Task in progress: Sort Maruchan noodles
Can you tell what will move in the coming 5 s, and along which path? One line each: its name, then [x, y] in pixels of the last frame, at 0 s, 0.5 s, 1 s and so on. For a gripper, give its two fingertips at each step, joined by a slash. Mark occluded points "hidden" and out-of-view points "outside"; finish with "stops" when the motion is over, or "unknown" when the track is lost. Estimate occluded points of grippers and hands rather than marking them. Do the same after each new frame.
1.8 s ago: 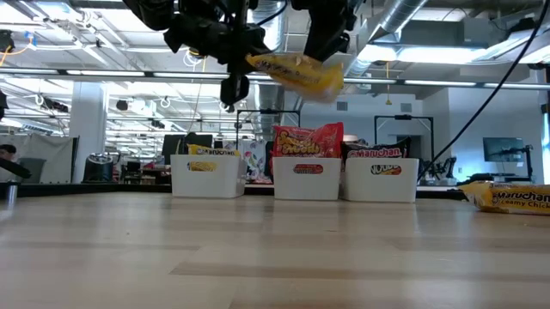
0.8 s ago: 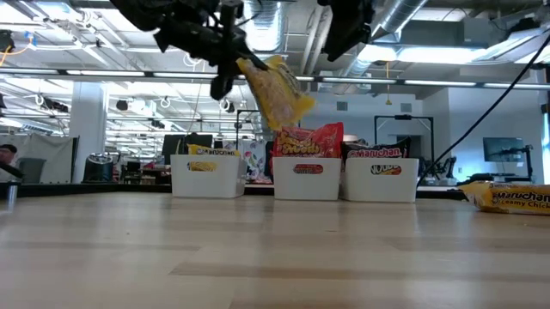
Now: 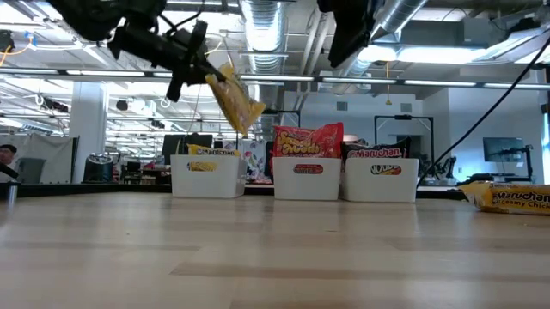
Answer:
yellow Maruchan noodle packet: [235, 100] [230, 119] [225, 138] [214, 151] [203, 157] [202, 159] [202, 159] [202, 160] [203, 164] stops
robot's left gripper: [224, 79]/[224, 79] [217, 111]/[217, 111] [213, 135]/[213, 135] [213, 136]/[215, 132] [206, 135]/[210, 125] [219, 99]/[220, 87] [214, 100]/[219, 91] [187, 122]/[192, 116] [188, 159]/[193, 155] [191, 162]/[196, 161] [210, 150]/[215, 147]

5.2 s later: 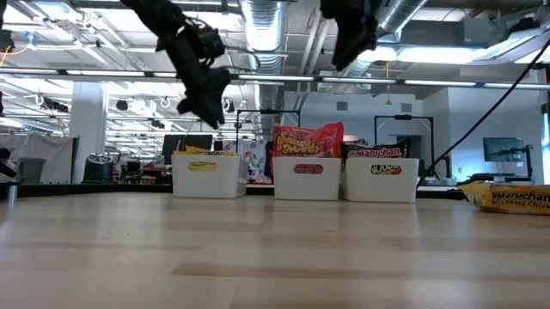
yellow Maruchan noodle packet: [512, 198] [512, 198] [512, 198] [512, 198] [512, 198] [512, 198] [510, 195] [507, 190] [466, 180] [368, 163] [270, 146]
robot's left gripper: [217, 128]/[222, 124] [229, 78]/[234, 70] [217, 56]/[222, 48] [208, 61]/[213, 53] [209, 61]/[213, 53] [209, 61]/[213, 53] [208, 61]/[211, 53] [206, 62]/[209, 54] [203, 64]/[206, 56] [203, 64]/[205, 56] [199, 66]/[201, 59]
robot's right gripper: [331, 64]/[336, 71] [406, 95]/[407, 99] [478, 128]/[484, 130] [539, 154]/outside [505, 158]/[533, 158] [503, 156]/[548, 156] [510, 168]/outside [502, 218]/outside [523, 222]/[526, 222] [397, 176]/[398, 176] [256, 152]/[256, 152]

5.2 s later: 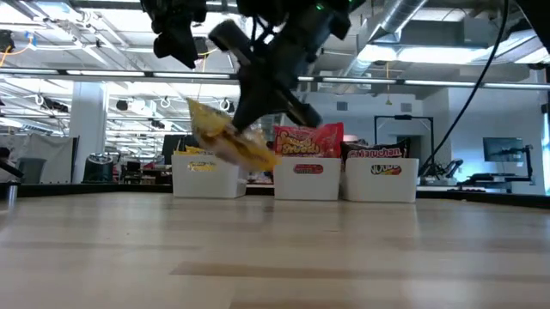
yellow Maruchan noodle packet: [230, 139] [227, 105] [222, 113] [217, 132] [212, 146] [210, 153] [210, 154] [210, 154] [210, 154] [210, 155] [210, 160]
robot's left gripper: [194, 67]/[197, 60] [196, 26]/[199, 17] [189, 20]/[193, 12] [184, 25]/[188, 18] [180, 28]/[185, 21] [178, 29]/[182, 23] [176, 30]/[180, 23] [170, 44]/[175, 38] [192, 73]/[197, 66] [215, 112]/[221, 105] [209, 150]/[216, 143]
robot's right gripper: [231, 132]/[231, 132] [219, 97]/[219, 97] [223, 81]/[223, 81] [207, 115]/[207, 115] [206, 131]/[210, 135] [209, 130]/[219, 138] [190, 109]/[197, 120] [211, 80]/[216, 88] [274, 51]/[280, 55] [282, 35]/[287, 40] [286, 39]/[291, 44]

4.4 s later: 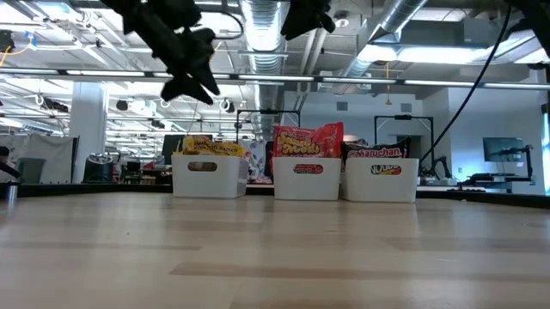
yellow Maruchan noodle packet: [210, 154] [210, 159] [210, 164] stops
robot's left gripper: [211, 101]/[217, 93] [211, 145]/[218, 138] [202, 170]/[210, 165] [203, 171]/[210, 168] [219, 157]/[226, 152] [217, 129]/[223, 123] [210, 70]/[213, 60] [176, 45]/[178, 34] [169, 53]/[170, 42] [173, 50]/[175, 40] [172, 51]/[176, 39]
robot's right gripper: [281, 35]/[286, 40] [286, 39]/[291, 44] [286, 39]/[291, 44] [286, 39]/[291, 44] [286, 39]/[291, 44] [302, 45]/[307, 51] [331, 31]/[336, 39] [379, 35]/[386, 43] [521, 11]/[532, 18] outside outside

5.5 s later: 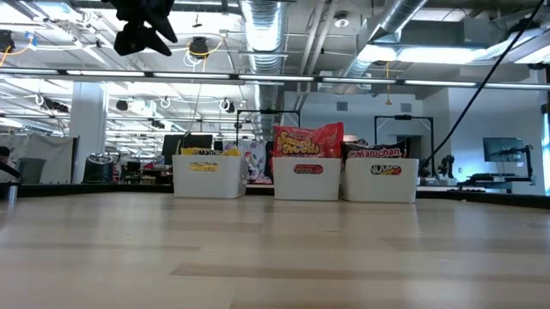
yellow Maruchan noodle packet: hidden hidden hidden hidden [509, 137] [406, 88] [342, 76] [337, 80] [340, 86] [334, 76] [326, 64]
robot's left gripper: [171, 53]/[176, 42] [171, 54]/[176, 43] [171, 54]/[176, 43] [166, 56]/[173, 44] [171, 67]/[183, 51] [203, 55]/[215, 36] [242, 61]/[254, 41] [275, 78]/[287, 58] [291, 80]/[302, 60] [295, 76]/[305, 55] [295, 71]/[305, 48]
robot's right gripper: outside outside outside outside outside [404, 78]/[404, 78] [334, 57]/[334, 57] [346, 76]/[346, 76] [344, 79]/[344, 79] [338, 75]/[338, 75] [321, 58]/[322, 58]

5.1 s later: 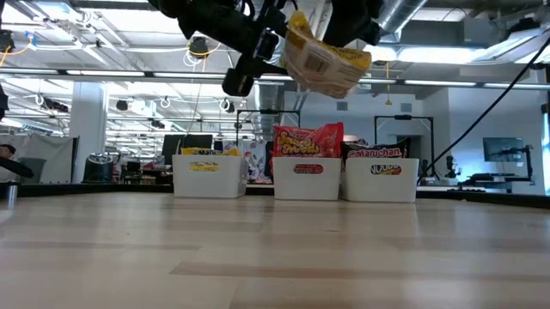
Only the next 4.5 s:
yellow Maruchan noodle packet: [325, 61] [325, 61] [305, 69] [263, 80] [221, 91] [215, 124] [213, 147] stops
robot's left gripper: [296, 70]/[306, 48] [302, 58]/[302, 56] [292, 54]/[292, 54] [247, 51]/[247, 51] [207, 58]/[207, 58] [206, 100]/[206, 100] [206, 133]/[206, 133] [205, 136]/[207, 133] [202, 127]/[206, 119] [210, 103]/[212, 98]
robot's right gripper: [320, 55]/[320, 55] [320, 55]/[321, 57] [319, 43]/[324, 53] [308, 4]/[314, 20] [307, 22]/[315, 35] [309, 36]/[318, 47] stops

